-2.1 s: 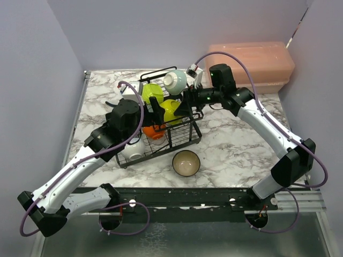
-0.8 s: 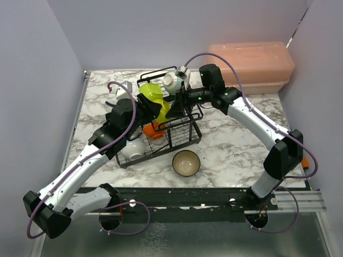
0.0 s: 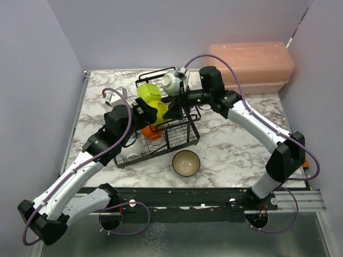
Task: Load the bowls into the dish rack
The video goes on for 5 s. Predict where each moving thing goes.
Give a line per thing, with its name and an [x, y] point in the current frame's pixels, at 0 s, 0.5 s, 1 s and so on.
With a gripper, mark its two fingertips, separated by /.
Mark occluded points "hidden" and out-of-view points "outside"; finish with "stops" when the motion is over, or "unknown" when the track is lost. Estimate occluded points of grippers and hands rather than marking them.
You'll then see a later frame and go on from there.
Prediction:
dark blue floral bowl with beige interior: [186, 163] [186, 163] [186, 163] [186, 163] [186, 163] [186, 163] [186, 163] [186, 163] [185, 163] [182, 163] [197, 155]
robot's left gripper: [140, 116]/[155, 110] [130, 115]/[149, 110] [131, 110]/[151, 106] [131, 109]/[151, 105] [135, 106]/[155, 104] [142, 101]/[161, 102] [179, 110]/[191, 121] [198, 166]/[204, 177] [185, 175]/[189, 185] [185, 175]/[186, 177] [198, 179]/[198, 180]
robot's right gripper: [163, 117]/[167, 108] [162, 113]/[168, 104] [162, 113]/[167, 105] [158, 114]/[164, 105] [160, 113]/[167, 103] [161, 111]/[169, 102] [205, 92]/[213, 90] [218, 124]/[228, 126] [220, 130]/[230, 131] [218, 129]/[228, 130] [218, 131]/[226, 124]

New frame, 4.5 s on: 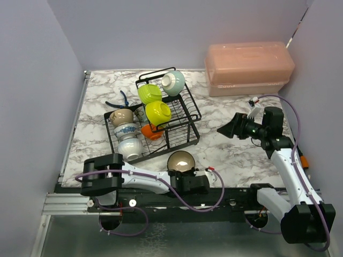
dark blue floral bowl with beige interior: [181, 163] [196, 156] [210, 146] [201, 118] [189, 90] [192, 94] [195, 98] [194, 105] [193, 113] [190, 136] [187, 157]
robot's left gripper: [185, 175]/[186, 177] [197, 180]/[197, 180] [214, 159]/[215, 160] [209, 117]/[209, 117] [195, 96]/[195, 96] [197, 96]/[197, 96] [201, 99]/[201, 99] [201, 105]/[201, 105] [193, 127]/[193, 128] [186, 151]/[186, 151] [185, 177]/[185, 178]
robot's right gripper: [218, 129]/[228, 130] [218, 131]/[226, 124] [220, 129]/[228, 112] [221, 117]/[228, 97] [216, 105]/[217, 86] [209, 107]/[209, 90] [208, 107]/[209, 92] [208, 104]/[206, 92] [212, 121]/[208, 99] [208, 142]/[201, 116] [210, 163]/[201, 140]

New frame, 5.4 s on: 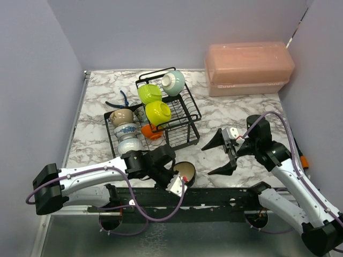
dark blue floral bowl with beige interior: [184, 174] [186, 180] [185, 181] [184, 180] [183, 176] [183, 173] [180, 159] [178, 138] [181, 100] [180, 91] [178, 98]
robot's left gripper: [178, 190]/[177, 191] [177, 195]/[177, 195] [178, 194]/[177, 195] [174, 195]/[173, 196] [172, 191]/[172, 192] [178, 177]/[163, 191] [166, 145]/[167, 168] [144, 122]/[163, 140] [138, 124]/[159, 136] [146, 130]/[166, 142] [150, 130]/[169, 143]
robot's right gripper: [208, 172]/[201, 150] [201, 193]/[188, 173] [196, 195]/[189, 184] [190, 194]/[186, 189] [186, 192]/[182, 186] [186, 190]/[185, 189] [185, 188]/[184, 186] [176, 156]/[175, 154] [179, 102]/[179, 100] [174, 89]/[174, 89] [172, 94]/[172, 95]

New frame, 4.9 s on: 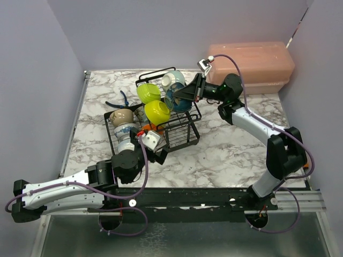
dark blue floral bowl with beige interior: [178, 98] [178, 98] [180, 100] [180, 101] [181, 102] [182, 103] [183, 104] stops
robot's left gripper: [150, 131]/[169, 143] [151, 127]/[170, 140] [150, 121]/[171, 133] [156, 110]/[179, 119] [152, 93]/[173, 95] [159, 88]/[175, 90] [168, 90]/[180, 94] [171, 91]/[184, 95] [165, 89]/[187, 95] [153, 88]/[174, 91] [143, 85]/[164, 87]
robot's right gripper: [173, 95]/[172, 95] [173, 94]/[173, 94] [176, 95]/[176, 95] [176, 99]/[177, 101] [180, 102]/[181, 103] [181, 103]/[181, 104] [184, 106]/[186, 107] [188, 102]/[197, 102] [188, 99]/[199, 96] [189, 103]/[200, 100] [187, 105]/[200, 100]

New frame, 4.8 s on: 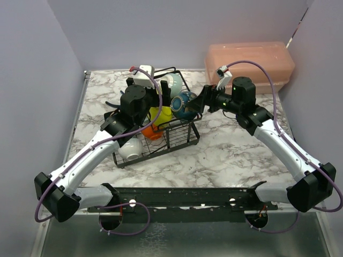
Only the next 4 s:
robot's left gripper: [148, 86]/[170, 89] [131, 83]/[151, 83] [106, 100]/[124, 94] [86, 130]/[98, 116] [78, 148]/[88, 132] [89, 139]/[105, 128] [94, 127]/[112, 121] [106, 120]/[124, 117] [108, 117]/[126, 114]
robot's right gripper: [188, 103]/[200, 100] [194, 94]/[207, 90] [229, 98]/[241, 102] [234, 122]/[249, 126] [243, 119]/[260, 124] [245, 121]/[263, 125] [244, 120]/[262, 123] [244, 118]/[261, 121] [243, 116]/[260, 118]

